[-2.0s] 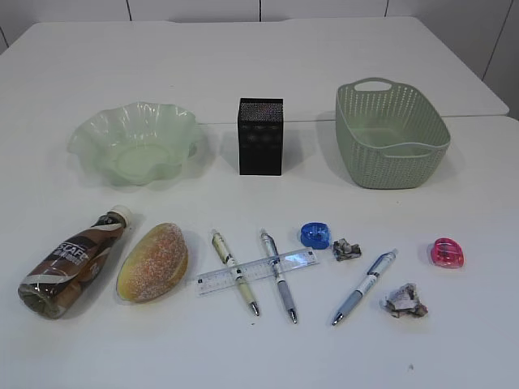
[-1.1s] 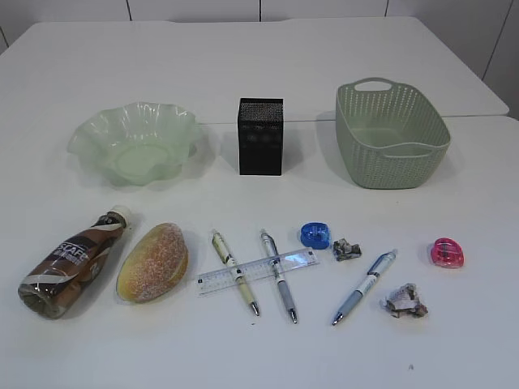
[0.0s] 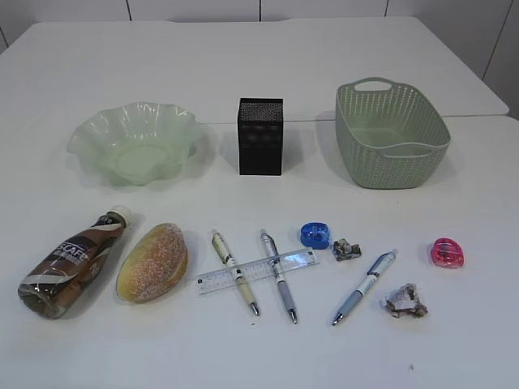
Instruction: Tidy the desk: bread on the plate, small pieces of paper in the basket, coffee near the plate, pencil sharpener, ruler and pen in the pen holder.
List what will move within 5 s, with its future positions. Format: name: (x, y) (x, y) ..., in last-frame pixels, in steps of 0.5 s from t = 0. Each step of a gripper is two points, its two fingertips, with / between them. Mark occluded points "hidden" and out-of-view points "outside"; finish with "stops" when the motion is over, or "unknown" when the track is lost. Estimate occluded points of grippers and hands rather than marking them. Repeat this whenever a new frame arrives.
sugared bread roll: (152, 263) (152, 263) (152, 263) (152, 263) (152, 263) (152, 263) (152, 263) (152, 263) (152, 263) (155, 262) (165, 255)
robot's left gripper: outside outside outside outside outside (35, 250)/(53, 261) (87, 276)/(113, 286) (112, 251)/(152, 267) (125, 254)/(163, 271) (128, 268)/(166, 286) (143, 264)/(172, 280)

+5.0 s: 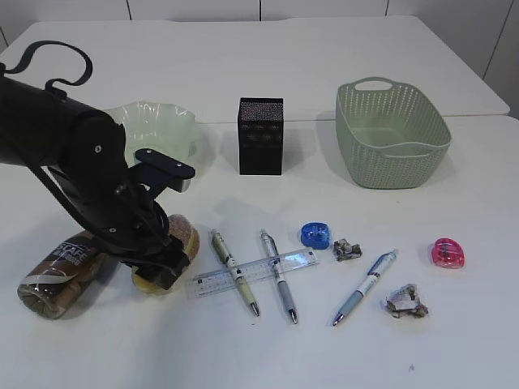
sugared bread roll: (165, 254) (166, 251) (163, 223) (160, 148) (139, 131) (116, 112) (123, 124) (137, 134) (135, 134) (144, 153) (144, 153)
robot's left gripper: (144, 264)/(172, 279) (152, 264)/(167, 272) (148, 236)/(164, 243) (141, 164)/(157, 172) (99, 148)/(118, 151) (103, 129)/(121, 130) (109, 141)/(125, 140) (121, 149)/(136, 148) (109, 148)/(144, 146) (103, 149)/(141, 148) (89, 115)/(128, 113)

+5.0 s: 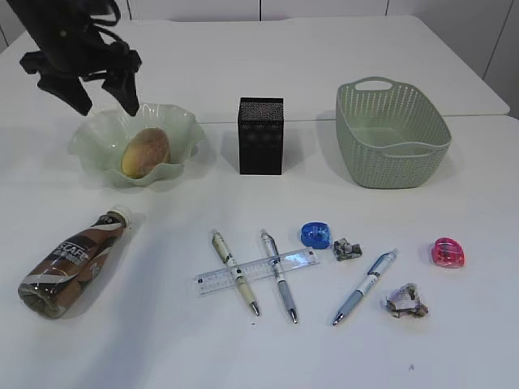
robot's left gripper: (89, 115)/(128, 113) (66, 75)/(107, 74) outside/(27, 178) outside outside outside outside outside stops
robot's right gripper: outside outside outside outside outside outside outside outside (488, 226)/(514, 223) (424, 281)/(450, 271) (408, 270)/(432, 258)

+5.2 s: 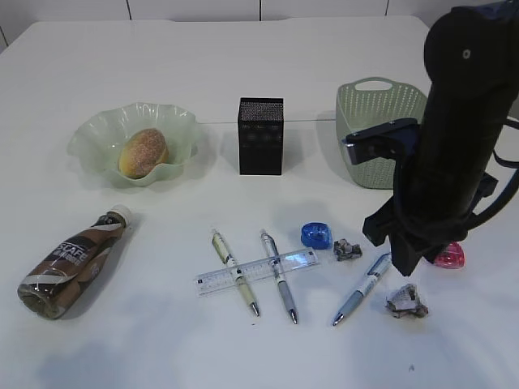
larger crumpled paper: (406, 301) (406, 301) (406, 301) (406, 301) (405, 298) (407, 286) (387, 185) (389, 151) (392, 123) (395, 101) (387, 115)
robot's right gripper: (403, 270)/(426, 258) (400, 277)/(422, 265) (401, 297)/(422, 284) (400, 315)/(422, 300) (406, 306)/(415, 301) (415, 304)/(416, 303) (394, 195)/(395, 194) (400, 98)/(401, 98) (427, 92)/(428, 92) (390, 105)/(391, 105) (375, 116)/(397, 111)

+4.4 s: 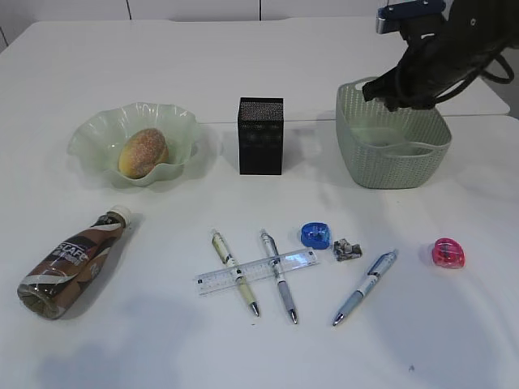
larger crumpled paper: (396, 99) (388, 114) (381, 128) (373, 143) hidden hidden hidden hidden hidden hidden hidden
robot's right gripper: (394, 104)/(395, 104) (377, 116)/(395, 111) (381, 116)/(414, 108) (400, 133)/(437, 126) (319, 176)/(352, 161) (345, 226)/(376, 207) (337, 239)/(365, 221) (338, 247)/(365, 230) (334, 258)/(359, 242) (335, 256)/(355, 242) (337, 257)/(353, 246)

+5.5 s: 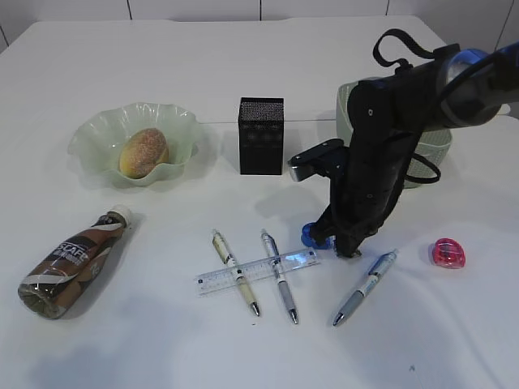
smaller crumpled paper: (348, 249) (347, 221) (344, 155) hidden hidden hidden hidden hidden hidden hidden hidden
robot's left gripper: outside outside outside outside outside outside outside outside outside outside outside/(19, 232)
robot's right gripper: (345, 250)/(346, 249) (345, 229)/(346, 229) (336, 160)/(337, 160) (398, 110)/(399, 110) (389, 113)/(390, 113) (384, 113)/(412, 105) (407, 88)/(439, 80) (438, 56)/(473, 51) (470, 96)/(507, 90) (489, 181)/outside (505, 234)/outside

